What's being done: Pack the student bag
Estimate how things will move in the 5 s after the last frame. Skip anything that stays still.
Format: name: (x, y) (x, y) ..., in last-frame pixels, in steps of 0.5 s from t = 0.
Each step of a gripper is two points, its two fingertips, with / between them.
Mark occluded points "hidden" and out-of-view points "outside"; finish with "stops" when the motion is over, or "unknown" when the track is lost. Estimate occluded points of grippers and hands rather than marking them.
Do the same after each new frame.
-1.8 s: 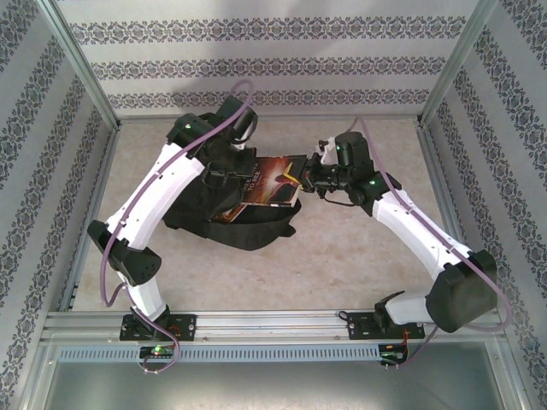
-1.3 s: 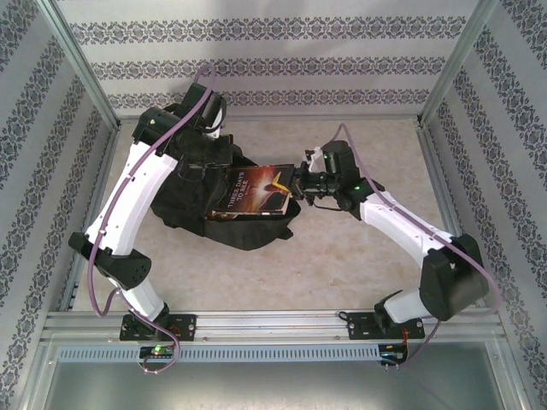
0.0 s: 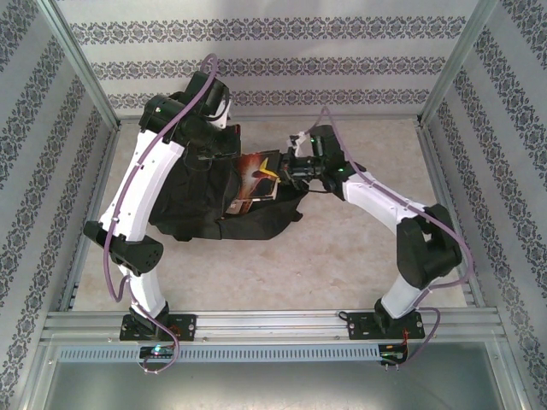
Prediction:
black backpack: (220, 188) (224, 188) (228, 190) (230, 190) (230, 191) (230, 192) (231, 192) (231, 192) (233, 193) stops
dark book titled Three Days to See: (249, 177) (232, 181) hidden hidden hidden hidden hidden hidden hidden hidden hidden
orange book: (229, 195) (236, 193) (241, 196) hidden hidden hidden hidden hidden hidden hidden hidden
robot's left gripper: (236, 153)/(237, 153) (244, 149)/(244, 149) (253, 163)/(253, 163) (258, 167)/(276, 162) (215, 182)/(235, 173) (205, 192)/(224, 180) (199, 216)/(217, 202) (195, 241)/(205, 225) (195, 230)/(198, 224) (187, 223)/(187, 223) (184, 220)/(184, 220)
robot's right gripper: (261, 170)/(262, 172) (226, 168)/(237, 180) (288, 179)/(300, 186) (277, 198)/(285, 195) (260, 216)/(272, 212) (247, 223)/(257, 218) (253, 232)/(255, 231) (251, 232)/(251, 232) (247, 239)/(247, 239) (255, 241)/(255, 241) (278, 234)/(278, 234)

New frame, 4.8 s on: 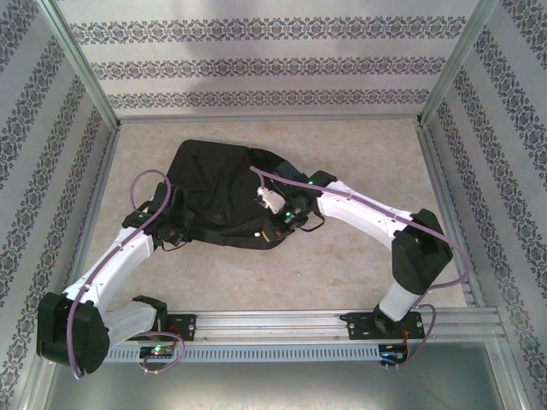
black backpack: (232, 195) (245, 195) (256, 195) (256, 195) (256, 195) (256, 195) (251, 193) (245, 191) stops
robot's left gripper: (185, 222)/(185, 222) (186, 203)/(200, 192) (199, 223)/(209, 212) (214, 226)/(220, 218) (220, 223)/(220, 223) (217, 222)/(217, 222) (205, 208)/(205, 208) (184, 207)/(194, 196) (198, 221)/(205, 213) (201, 225)/(205, 220) (201, 218)/(201, 218)
robot's right gripper: (268, 238)/(269, 238) (264, 248)/(264, 248) (247, 241)/(247, 240) (245, 241)/(245, 241) (247, 245)/(247, 245) (266, 250)/(266, 250) (265, 248)/(265, 248) (227, 227)/(228, 227) (228, 231)/(229, 231) (232, 235)/(232, 235) (240, 242)/(241, 242)

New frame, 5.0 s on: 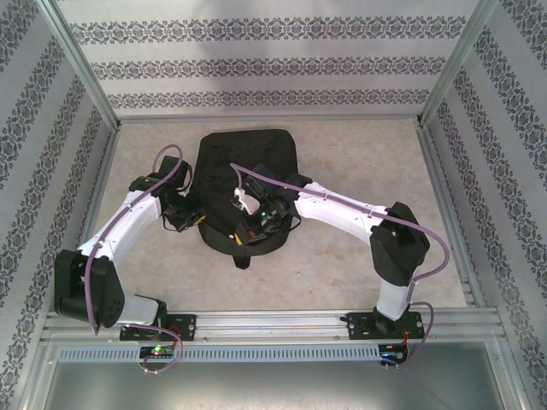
black backpack: (244, 191) (244, 189) (244, 184) (240, 180) stops
robot's left gripper: (201, 218)/(201, 218) (200, 219)/(200, 219) (191, 199)/(191, 199) (180, 204)/(190, 194) (195, 225)/(202, 214) (202, 219)/(203, 218) (200, 219)/(201, 219) (197, 221)/(197, 221) (195, 220)/(195, 220) stops
robot's right gripper: (240, 242)/(241, 242) (262, 240)/(262, 240) (244, 232)/(245, 232) (221, 216)/(222, 216) (222, 220)/(222, 220) (225, 223)/(225, 223) (234, 231)/(234, 231) (248, 232)/(248, 232) (259, 221)/(259, 221) (276, 203)/(276, 203) (290, 191)/(290, 191)

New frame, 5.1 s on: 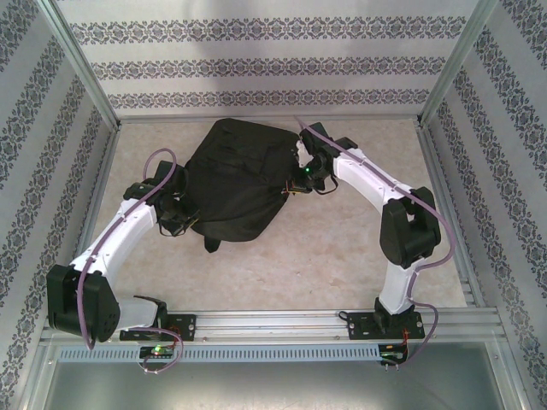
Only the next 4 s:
black backpack: (239, 179) (253, 184) (262, 192) (265, 200) stops
robot's left gripper: (193, 221)/(193, 220) (223, 225)/(223, 225) (245, 241)/(245, 241) (249, 250)/(249, 250) (202, 193)/(232, 186) (143, 213)/(173, 206) (151, 199)/(179, 195) (164, 190)/(192, 190) (163, 190)/(192, 190)
robot's right gripper: (291, 190)/(292, 190) (308, 187)/(309, 187) (321, 190)/(336, 196) (328, 175)/(354, 179) (334, 163)/(367, 166) (361, 190)/(391, 192) (358, 204)/(386, 206) (356, 181)/(385, 182) (356, 182)/(385, 184)

